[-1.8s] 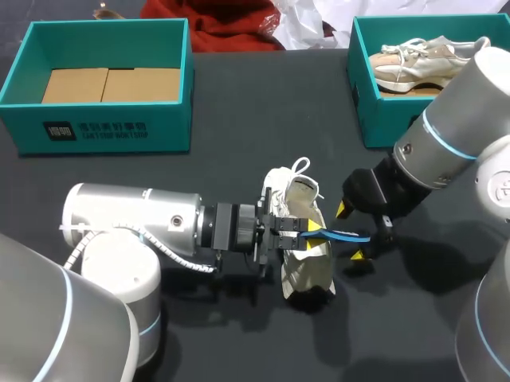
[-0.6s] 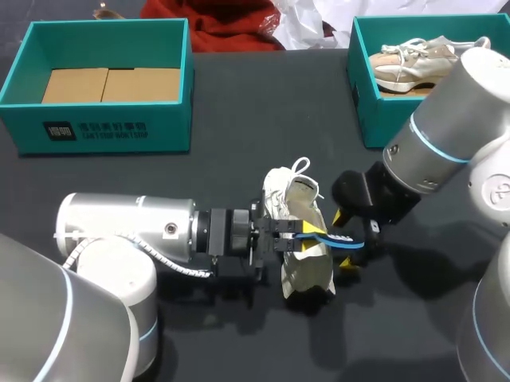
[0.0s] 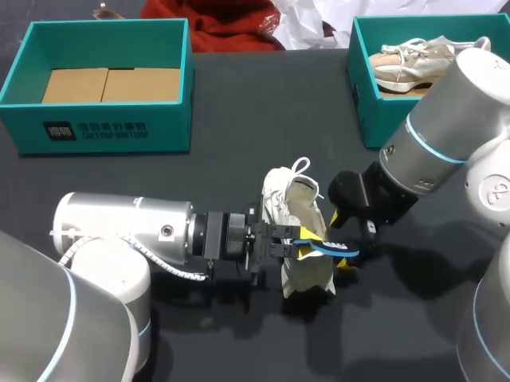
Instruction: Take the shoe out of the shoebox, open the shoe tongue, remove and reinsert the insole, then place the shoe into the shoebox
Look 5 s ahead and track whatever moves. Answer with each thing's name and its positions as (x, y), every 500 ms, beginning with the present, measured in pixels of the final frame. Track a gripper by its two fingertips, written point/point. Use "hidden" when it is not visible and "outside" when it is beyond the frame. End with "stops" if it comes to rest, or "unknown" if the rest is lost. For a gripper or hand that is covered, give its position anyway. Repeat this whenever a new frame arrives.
black and blue insole: (316, 247) (314, 246) (313, 245) (312, 243) (311, 240) (308, 237) (309, 240) (309, 240) (307, 239) (304, 235) (302, 233)
robot's left gripper: (321, 244)/(321, 247) (319, 242)/(319, 245) (319, 242)/(319, 245) (314, 238)/(314, 241) (308, 238)/(309, 240) (307, 237)/(307, 240) (311, 229)/(312, 244) (319, 230)/(320, 243) (320, 239)/(320, 242) (309, 237)/(310, 240) (307, 237)/(307, 239)

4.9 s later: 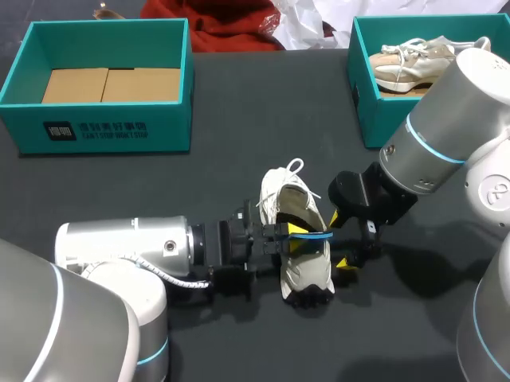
robot's left gripper: (306, 237)/(307, 239) (312, 227)/(313, 243) (315, 239)/(315, 242) (308, 236)/(308, 238) (316, 227)/(317, 245) (313, 236)/(313, 239) (309, 231)/(309, 237) (315, 228)/(315, 248) (311, 238)/(311, 241) (309, 236)/(309, 239) (315, 228)/(315, 245)

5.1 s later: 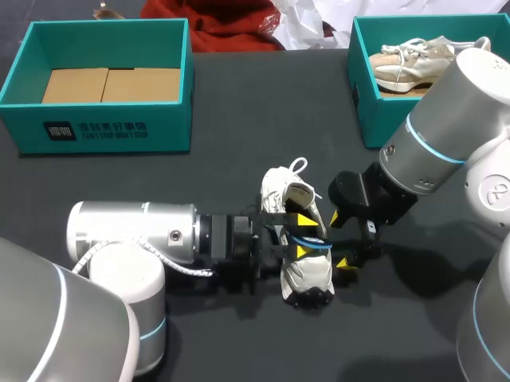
robot's left gripper: (316, 229)/(316, 246) (316, 240)/(315, 243) (312, 238)/(312, 241) (315, 229)/(314, 245) (312, 231)/(311, 248) (303, 237)/(300, 254) (282, 236)/(278, 255) (263, 228)/(258, 248) (241, 218)/(234, 236) (225, 206)/(225, 206) (224, 200)/(224, 200)
robot's right gripper: (341, 269)/(334, 232) (341, 269)/(334, 232) (341, 269)/(334, 232) (341, 269)/(334, 232) (341, 269)/(334, 232) (342, 270)/(336, 233) (360, 264)/(352, 228) (380, 263)/(372, 227) (381, 263)/(373, 227) (393, 260)/(388, 225) (410, 260)/(407, 224)

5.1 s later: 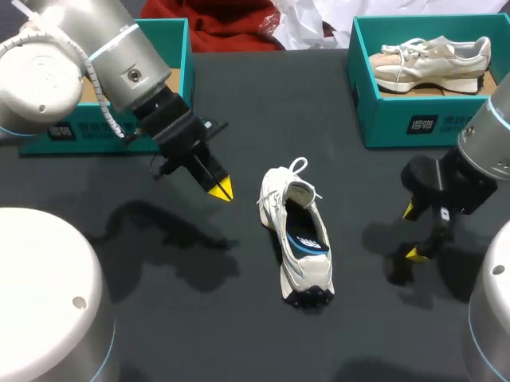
robot's left gripper: (228, 199)/(228, 199) (249, 197)/(249, 197) (281, 213)/(281, 213) (292, 225)/(292, 225) (306, 248)/(306, 248) (307, 257)/(307, 257) (306, 254)/(306, 254) (304, 268)/(304, 268) (310, 252)/(310, 252) (314, 259)/(314, 259) (307, 264)/(307, 264)

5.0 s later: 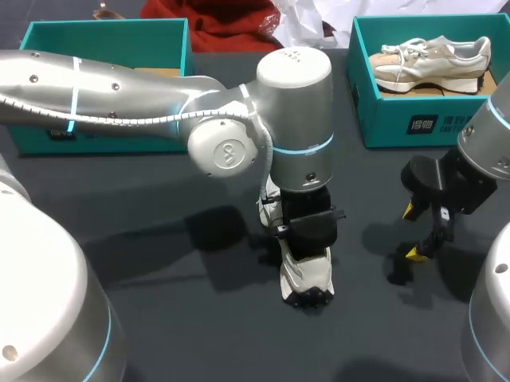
robot's left gripper: (307, 264)/(307, 264) (308, 269)/(308, 269) (304, 259)/(304, 259) (311, 267)/(311, 267) (311, 275)/(311, 275) (306, 261)/(306, 261) (306, 274)/(306, 274) (314, 267)/(314, 267) (312, 280)/(312, 280) (307, 257)/(307, 257) (303, 247)/(302, 247)

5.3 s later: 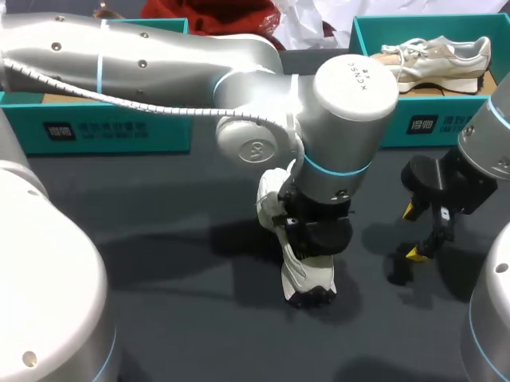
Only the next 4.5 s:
robot's left gripper: (304, 244)/(304, 244) (306, 239)/(292, 243) (317, 237)/(277, 246) (320, 228)/(276, 236) (319, 213)/(276, 220) (304, 187)/(268, 194) (296, 183)/(280, 185) (302, 212)/(293, 213) (313, 217)/(300, 219) (312, 228)/(300, 230)

